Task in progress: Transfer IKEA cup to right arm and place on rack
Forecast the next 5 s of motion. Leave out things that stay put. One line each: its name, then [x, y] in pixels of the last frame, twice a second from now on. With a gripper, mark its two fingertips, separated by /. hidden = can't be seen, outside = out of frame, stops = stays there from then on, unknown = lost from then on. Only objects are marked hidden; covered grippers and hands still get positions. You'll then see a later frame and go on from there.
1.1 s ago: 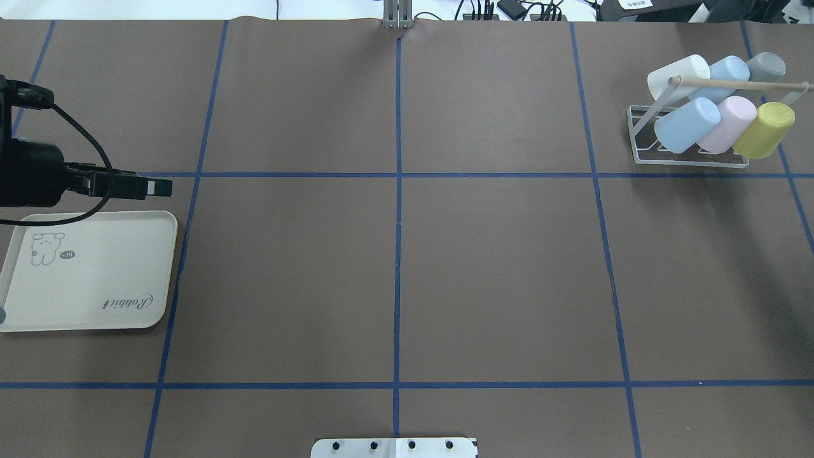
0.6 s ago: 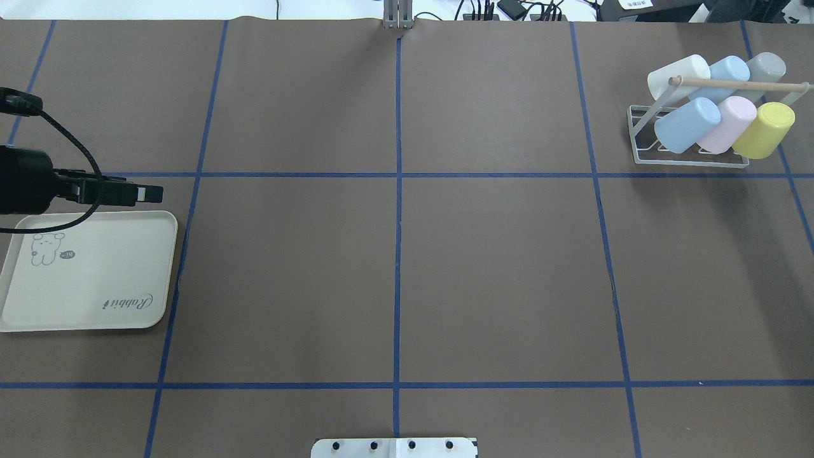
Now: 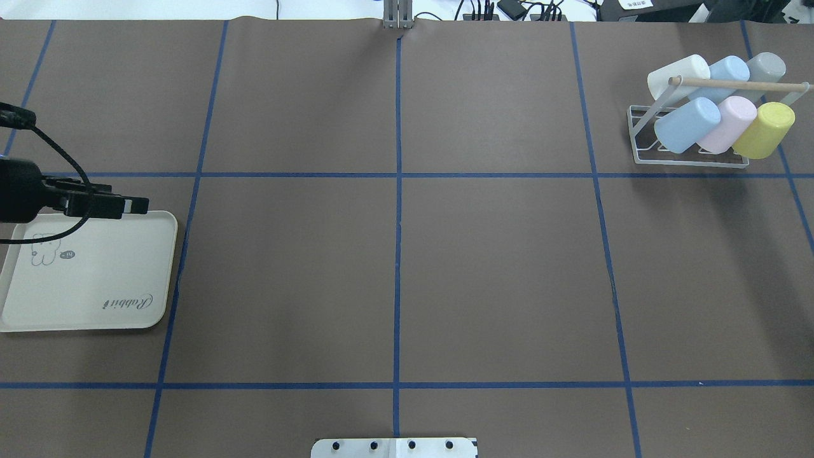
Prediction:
robot's left gripper: [113, 191]/[148, 203] [15, 167]/[58, 194] outside outside outside outside outside outside outside outside outside

